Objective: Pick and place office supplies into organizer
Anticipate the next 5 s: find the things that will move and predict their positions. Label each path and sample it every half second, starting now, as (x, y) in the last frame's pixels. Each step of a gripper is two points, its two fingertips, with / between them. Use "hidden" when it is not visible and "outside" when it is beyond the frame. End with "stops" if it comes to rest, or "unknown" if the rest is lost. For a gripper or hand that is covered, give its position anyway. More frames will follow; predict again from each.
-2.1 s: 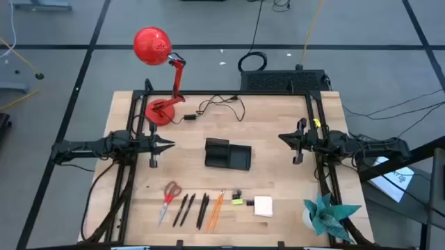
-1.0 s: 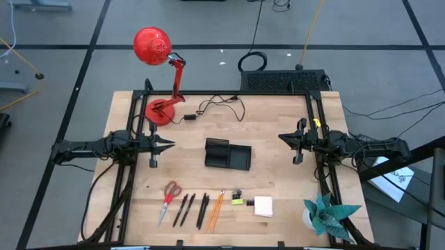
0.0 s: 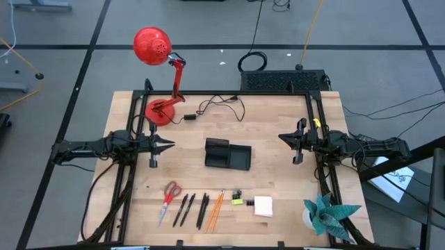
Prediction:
robot's right gripper: (278, 138)/(278, 138) (278, 138)/(278, 138) (278, 138)/(278, 138) (278, 137)/(279, 137) (279, 136)/(279, 136) (277, 140)/(277, 140) (262, 138)/(262, 138) (249, 160)/(249, 159) (246, 179)/(246, 175) (250, 192)/(248, 180) (251, 194)/(249, 182)

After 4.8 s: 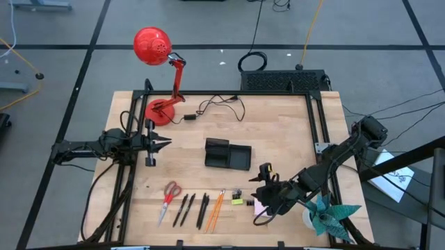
pink sticky note pad: (263, 206) (263, 206) (263, 206) (263, 206) (263, 206) (263, 206) (262, 204) (262, 202) (262, 198) (262, 193) (259, 190)
robot's right gripper: (251, 194)/(250, 181) (251, 199)/(249, 186) (246, 210)/(245, 196) (254, 220)/(254, 206) (262, 222)/(263, 209) (267, 222)/(268, 209) (269, 213)/(270, 201) (264, 210)/(266, 199) (266, 206)/(266, 206) (265, 200)/(265, 199) (264, 194)/(264, 194)

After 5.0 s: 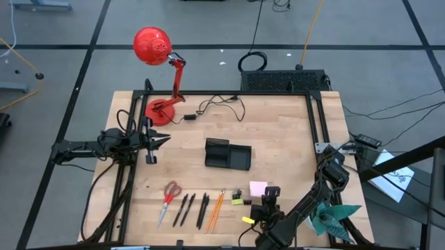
pink sticky note pad: (259, 190) (249, 179) (240, 168) (237, 162) (238, 160) (238, 158) stops
robot's right gripper: (264, 194)/(264, 194) (256, 188)/(256, 188) (246, 172)/(246, 172) (241, 166)/(241, 166) (243, 165)/(243, 165) (241, 162)/(241, 162) (241, 162)/(241, 162) (240, 163)/(240, 163) (244, 163)/(244, 162) (243, 164)/(244, 160) (241, 161)/(242, 158)

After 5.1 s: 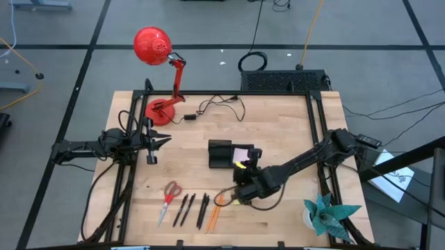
robot's left gripper: (171, 136)/(172, 139) (171, 136)/(172, 139) (171, 134)/(172, 136) (175, 146)/(175, 148) (175, 151)/(174, 153) (179, 168)/(178, 170) (189, 186)/(189, 188) (201, 186)/(201, 188) (210, 198)/(210, 200) (219, 201)/(220, 204) (222, 195)/(223, 199)
robot's right gripper: (242, 160)/(242, 160) (249, 150)/(249, 150) (243, 162)/(243, 162) (256, 162)/(256, 162) (264, 158)/(264, 158) (263, 152)/(263, 152) (265, 154)/(265, 154) (267, 150)/(267, 150) (274, 150)/(274, 150) stops

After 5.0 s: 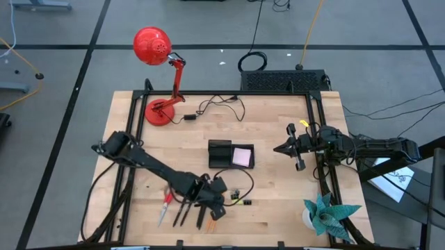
orange pencil: (218, 211) (218, 211) (218, 211) (218, 211) (218, 211) (218, 211) (218, 211) (220, 212) (224, 214) (228, 216) (230, 219)
robot's left gripper: (221, 196)/(223, 199) (221, 190)/(226, 198) (215, 194)/(219, 203) (215, 196)/(219, 205) (231, 203)/(236, 213) (217, 198)/(224, 207) (215, 192)/(221, 200) (215, 192)/(220, 200) (214, 192)/(220, 200) (212, 196)/(218, 203) (214, 201)/(216, 204)

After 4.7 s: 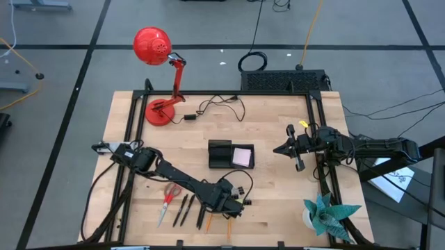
orange pencil: (213, 211) (211, 209) (215, 203) (225, 195) (235, 181) (242, 151) (233, 143) (225, 142) (223, 144) stops
black pen: (201, 210) (196, 207) (193, 204) stops
robot's left gripper: (211, 198)/(218, 204) (216, 202)/(217, 203) (222, 200)/(222, 202) (231, 194)/(231, 195) (248, 176)/(248, 178) (252, 148)/(252, 149) (246, 136)/(246, 137) (236, 136)/(236, 137) (233, 137)/(234, 138) (234, 142)/(234, 143) (232, 141)/(232, 142)

